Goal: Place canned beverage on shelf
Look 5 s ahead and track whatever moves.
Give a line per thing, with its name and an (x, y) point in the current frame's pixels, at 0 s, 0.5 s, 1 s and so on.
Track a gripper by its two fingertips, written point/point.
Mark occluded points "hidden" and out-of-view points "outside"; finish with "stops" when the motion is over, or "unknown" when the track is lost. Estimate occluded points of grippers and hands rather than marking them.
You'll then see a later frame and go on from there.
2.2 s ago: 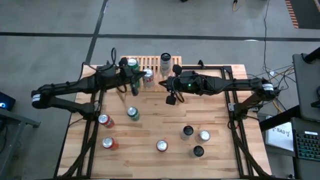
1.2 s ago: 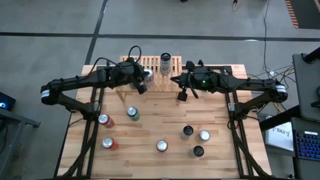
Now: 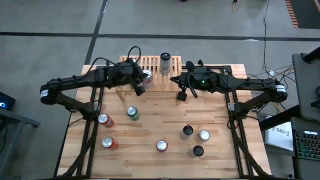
robot's left gripper: (148, 75)/(148, 75) (147, 81)/(147, 81) (144, 94)/(144, 94) (136, 94)/(136, 94) (134, 95)/(134, 95) stops
robot's right gripper: (170, 79)/(170, 79) (170, 80)/(170, 80) (169, 84)/(169, 84) (174, 74)/(174, 74) (174, 62)/(174, 62) (170, 63)/(170, 63) (168, 65)/(168, 65) (168, 69)/(168, 69) stops

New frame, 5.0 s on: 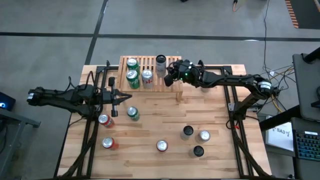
robot's right gripper: (167, 68)/(167, 68) (167, 70)/(167, 70) (166, 67)/(166, 67) (165, 72)/(165, 72) (161, 72)/(161, 72) (165, 70)/(165, 70) (169, 54)/(169, 54) (161, 54)/(161, 53) (159, 57)/(159, 57) (159, 58)/(159, 58) (162, 51)/(162, 51)

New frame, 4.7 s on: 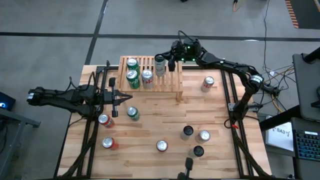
robot's left gripper: (133, 97)/(133, 97) (133, 99)/(133, 99) (140, 113)/(140, 113) (145, 123)/(145, 123) (143, 130)/(143, 130) (140, 130)/(140, 130) (140, 128)/(140, 128) (141, 129)/(141, 129) (142, 129)/(142, 129) (142, 127)/(142, 127) (142, 126)/(142, 126)
robot's right gripper: (160, 55)/(160, 55) (161, 57)/(161, 57) (167, 97)/(167, 97) (172, 118)/(172, 118) (168, 124)/(168, 124) (169, 137)/(169, 137) (167, 147)/(167, 147) (168, 152)/(166, 142) (166, 153)/(163, 138) (163, 153)/(160, 139) (162, 150)/(160, 140)

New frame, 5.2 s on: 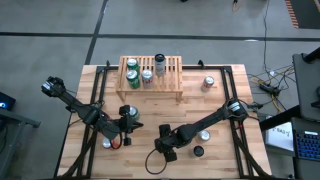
red soda can: (161, 145) (159, 137) (158, 120) (160, 101) (165, 88) (171, 76) (176, 64) (177, 60) stops
robot's left gripper: (143, 125)/(143, 125) (144, 124)/(144, 124) (142, 121)/(142, 121) (139, 119)/(139, 119) (139, 114)/(139, 114) stops
robot's right gripper: (162, 150)/(160, 140) (160, 141)/(159, 130) (157, 125)/(156, 114) (163, 101)/(164, 90) (174, 85)/(176, 75) (174, 77)/(176, 68) (176, 65)/(178, 57) (177, 62)/(179, 54) stops

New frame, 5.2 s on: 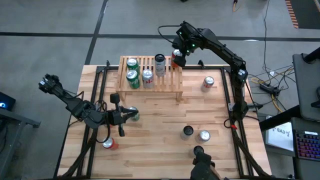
robot's right gripper: (175, 61)/(178, 52) (174, 60)/(177, 51) (173, 58)/(177, 49) (174, 54)/(178, 44) (179, 57)/(181, 49) (182, 60)/(182, 57) (183, 62)/(184, 62) (182, 59)/(182, 59) (181, 59)/(181, 59) (182, 59)/(182, 59) (176, 78)/(176, 78)

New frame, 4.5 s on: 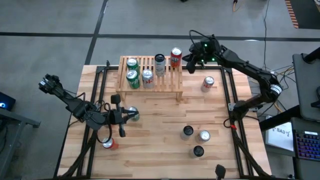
robot's left gripper: (139, 112)/(139, 112) (139, 112)/(139, 112) (139, 112)/(139, 112) (139, 113)/(139, 113) (139, 117)/(139, 117) (142, 120)/(142, 120) (131, 120)/(131, 120) (131, 117)/(131, 118) (130, 110)/(134, 121) (130, 107)/(135, 118) (130, 105)/(135, 117)
robot's right gripper: (182, 59)/(182, 59) (176, 78)/(176, 78) (174, 97)/(174, 97) (175, 112)/(175, 112) (176, 115)/(176, 115) stops

